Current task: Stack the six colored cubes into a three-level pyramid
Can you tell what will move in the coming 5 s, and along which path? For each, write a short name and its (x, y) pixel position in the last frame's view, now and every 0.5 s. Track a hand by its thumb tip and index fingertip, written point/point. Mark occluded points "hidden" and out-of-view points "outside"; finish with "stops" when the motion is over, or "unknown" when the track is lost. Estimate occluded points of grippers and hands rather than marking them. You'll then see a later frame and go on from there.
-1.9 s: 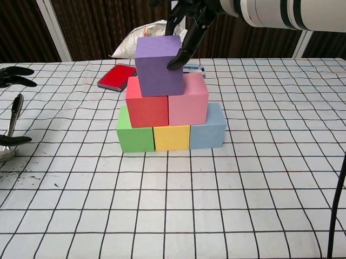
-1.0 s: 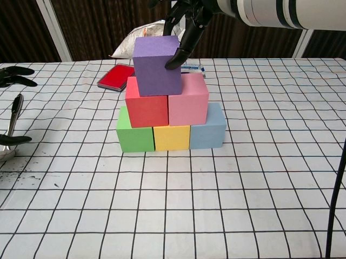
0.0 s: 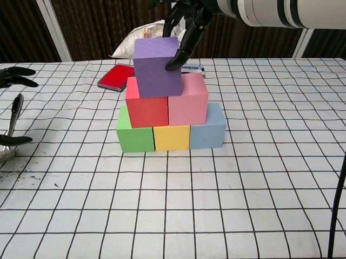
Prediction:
right robot hand: (167, 69)/(166, 43) (167, 69)/(166, 43) (167, 71)/(166, 44) (170, 74)/(165, 42) (172, 72)/(166, 40) (170, 66)/(168, 40) (174, 66)/(172, 40) (174, 68)/(171, 41) (174, 70)/(171, 42) (174, 71)/(170, 42) (176, 74)/(168, 39)

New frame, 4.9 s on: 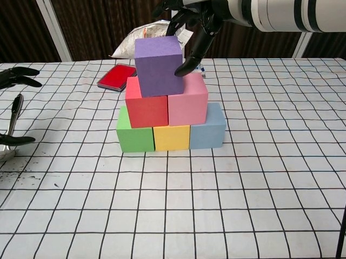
right robot hand: (176, 74)/(168, 39) (175, 72)/(168, 39) (170, 66)/(169, 39) (174, 65)/(173, 39) (175, 65)/(174, 39) (172, 67)/(171, 42) (172, 66)/(171, 40) (172, 66)/(170, 40) (173, 67)/(171, 41) (174, 70)/(169, 40) (172, 70)/(163, 39)

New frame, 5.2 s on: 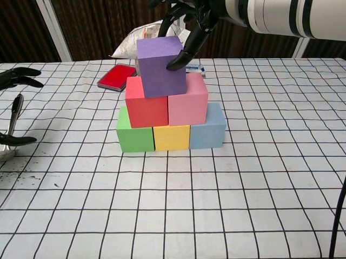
purple cube: (162, 66) (161, 59) (163, 63) (162, 65) stops
left robot hand: (36, 139)/(43, 86) (35, 139)/(42, 86) (35, 139)/(42, 85) (36, 139)/(43, 86) (35, 139)/(42, 85) (35, 140)/(42, 86) (34, 140)/(41, 87) (34, 140)/(41, 86) (34, 139)/(41, 86) (35, 140)/(42, 86) (49, 139)/(56, 85)
right robot hand: (168, 69)/(161, 40) (163, 57)/(162, 34) (165, 60)/(165, 38) (164, 63)/(164, 40) (162, 65)/(163, 42) (160, 65)/(161, 42) (160, 65)/(161, 42) (161, 66)/(162, 43) (162, 65)/(160, 40) (165, 59)/(160, 22) (168, 51)/(160, 1)

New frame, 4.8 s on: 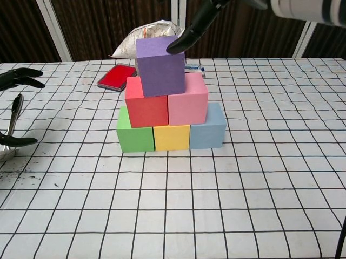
left robot hand: (37, 140)/(44, 86) (68, 136)/(72, 83) (104, 134)/(102, 85) (116, 133)/(112, 85) (121, 132)/(118, 83) (100, 128)/(97, 78) (45, 114)/(42, 58) outside outside outside outside
right robot hand: (168, 51)/(160, 1) outside outside (273, 1)/(265, 0) (271, 3)/(262, 0) (257, 13)/(244, 0) (227, 44)/(205, 2) (192, 54)/(161, 15) (181, 63)/(154, 33) (171, 65)/(158, 40) (169, 57)/(160, 34)

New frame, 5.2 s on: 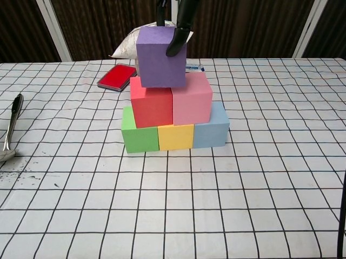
purple cube: (161, 57) (161, 62) (160, 62) (162, 64) (163, 64) (162, 65) (161, 65) (164, 64) stops
right robot hand: (168, 54)/(161, 32) (167, 60)/(163, 37) (166, 61)/(160, 38) (168, 64)/(161, 40) (169, 64)/(162, 41) (168, 64)/(161, 41) (168, 65)/(160, 41) (170, 63)/(160, 40) (171, 64)/(161, 41) (171, 66)/(161, 42) (171, 64)/(158, 39)

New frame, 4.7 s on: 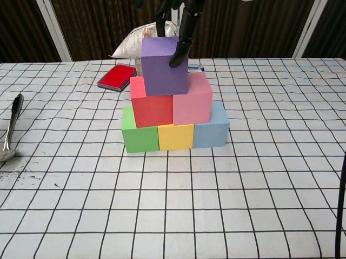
right robot hand: (171, 65)/(161, 42) (171, 63)/(156, 37) (171, 62)/(155, 35) (173, 62)/(160, 39) (173, 63)/(162, 40) (171, 62)/(163, 40) (172, 64)/(164, 42) (173, 63)/(165, 41) (173, 64)/(165, 41) (173, 64)/(165, 41) (175, 65)/(157, 29)

